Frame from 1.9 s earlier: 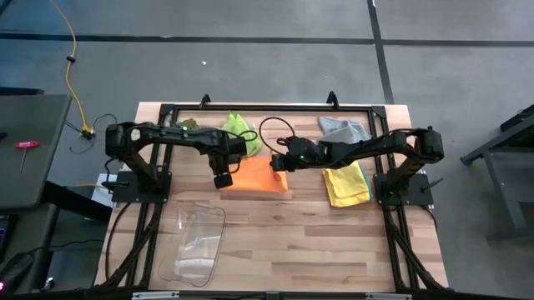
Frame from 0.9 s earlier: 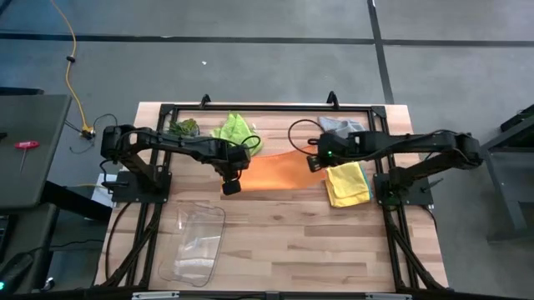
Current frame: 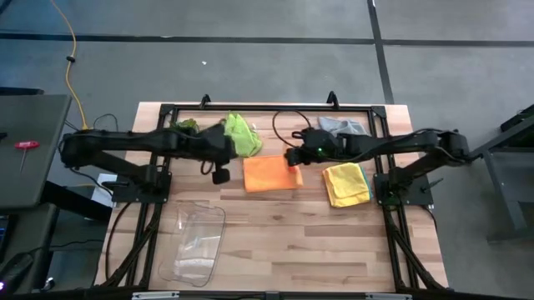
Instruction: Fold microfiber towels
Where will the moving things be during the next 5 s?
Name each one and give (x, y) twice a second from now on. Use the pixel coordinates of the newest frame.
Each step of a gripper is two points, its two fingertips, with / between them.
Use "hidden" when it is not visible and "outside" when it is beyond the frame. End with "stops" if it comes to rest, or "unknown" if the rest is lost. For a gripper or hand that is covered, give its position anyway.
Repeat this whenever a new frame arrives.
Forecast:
orange towel: (273, 172) (270, 173) (270, 173) (270, 173) (270, 173) (270, 173) (275, 175) (290, 178) (324, 183) (345, 186) (349, 185)
robot's right gripper: (285, 156)/(285, 156) (271, 166)/(271, 166) (268, 163)/(268, 163) (264, 160)/(271, 160) (289, 168)/(299, 166) (285, 177)/(295, 176) (289, 174)/(290, 174) (301, 177)/(301, 177) (341, 180)/(341, 180) (364, 181)/(364, 181) (373, 177)/(373, 177)

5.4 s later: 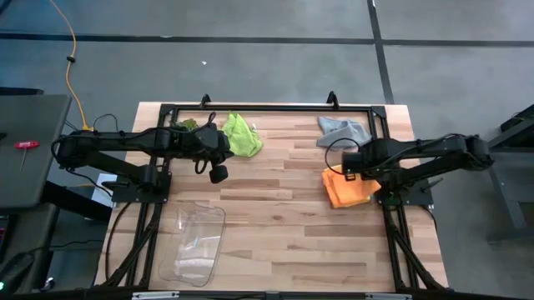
orange towel: (351, 185) (352, 185) (352, 185) (346, 186) (325, 185) (311, 181) stops
robot's left gripper: (234, 155)/(234, 155) (233, 155)/(233, 155) (234, 155)/(234, 155) (234, 154)/(234, 154) (233, 153)/(233, 153) (233, 152)/(233, 152) (233, 152)/(233, 152) (233, 152)/(233, 152) (233, 150)/(233, 150) (233, 150)/(233, 150) (248, 147)/(248, 147)
robot's right gripper: (369, 175)/(369, 175) (373, 176)/(383, 175) (352, 175)/(358, 175) (348, 186)/(348, 186) (309, 184)/(309, 184) (298, 168)/(298, 168) (330, 149)/(334, 149) (331, 154)/(341, 158) (331, 138)/(338, 144) (324, 131)/(331, 135) (320, 140)/(326, 143)

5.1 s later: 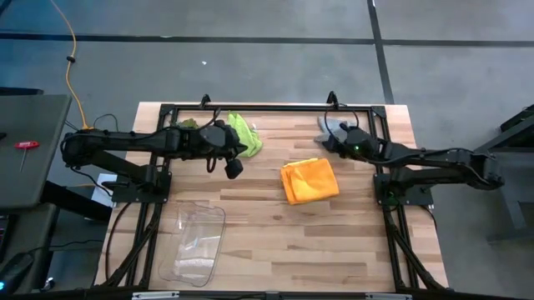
robot's right gripper: (323, 143)/(330, 146) (324, 146)/(334, 145) (317, 142)/(323, 132) (318, 144)/(320, 137) (314, 143)/(316, 137) (317, 143)/(317, 142) (311, 140)/(311, 140) (311, 137)/(311, 135) (316, 142)/(320, 133) (317, 146)/(320, 138) (315, 146)/(316, 145)

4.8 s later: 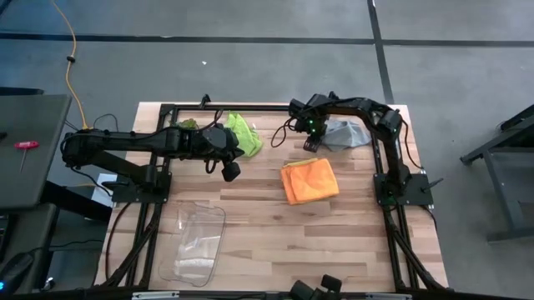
gray towel: (344, 134) (338, 137) (312, 141) (279, 148) (276, 155) stops
robot's left gripper: (244, 153)/(244, 153) (244, 153)/(244, 153) (248, 150)/(248, 150) (255, 151)/(255, 152) (245, 155)/(247, 161) (252, 170)/(254, 180) (257, 173)/(262, 183) (255, 170)/(263, 175) (253, 174)/(260, 178) stops
robot's right gripper: (316, 146)/(318, 141) (306, 144)/(306, 144) (283, 128)/(283, 128) (266, 131)/(266, 131) (262, 140)/(262, 140) stops

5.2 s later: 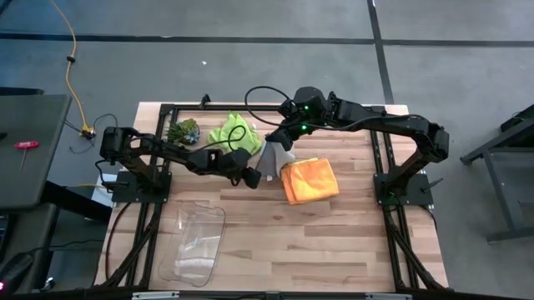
gray towel: (274, 158) (275, 152) (275, 145) (271, 137) (263, 141) (252, 155) (246, 174) (248, 183) (248, 191) (246, 199) (245, 186)
robot's left gripper: (256, 175)/(258, 176) (255, 166)/(255, 166) (242, 135)/(242, 135) (233, 110)/(233, 110) (222, 108)/(222, 108) (207, 126)/(207, 126) (207, 169)/(207, 169) (207, 193)/(207, 193) (199, 195)/(199, 195) (201, 188)/(201, 188) (206, 155)/(206, 155)
robot's right gripper: (266, 140)/(266, 140) (273, 142)/(273, 142) (292, 127)/(292, 127) (291, 118)/(291, 118) (280, 130)/(280, 130) (271, 155)/(271, 155) (280, 175)/(280, 175) (278, 199)/(278, 199) (277, 210)/(277, 210) (274, 207)/(274, 207) (266, 180)/(266, 180)

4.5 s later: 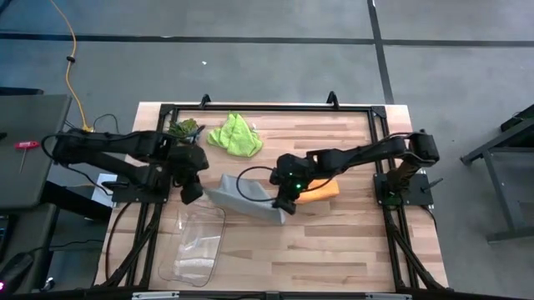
gray towel: (246, 199) (245, 186) (254, 133) (262, 133) (268, 138) (268, 156) (269, 161) stops
robot's left gripper: (201, 188)/(201, 188) (206, 155)/(206, 155) (214, 104)/(214, 104) (229, 100)/(229, 100) (231, 144)/(231, 144) (224, 171)/(224, 171) (221, 177)/(221, 177) (224, 144)/(224, 144) (230, 148)/(230, 148) (226, 146)/(227, 148) (226, 137)/(229, 142)
robot's right gripper: (274, 207)/(274, 207) (266, 180)/(266, 180) (282, 116)/(282, 116) (305, 108)/(305, 108) (303, 150)/(303, 150) (310, 176)/(310, 176) (309, 182)/(309, 182) (305, 156)/(305, 156) (305, 153)/(305, 153) (306, 152)/(309, 149) (308, 151)/(315, 143)

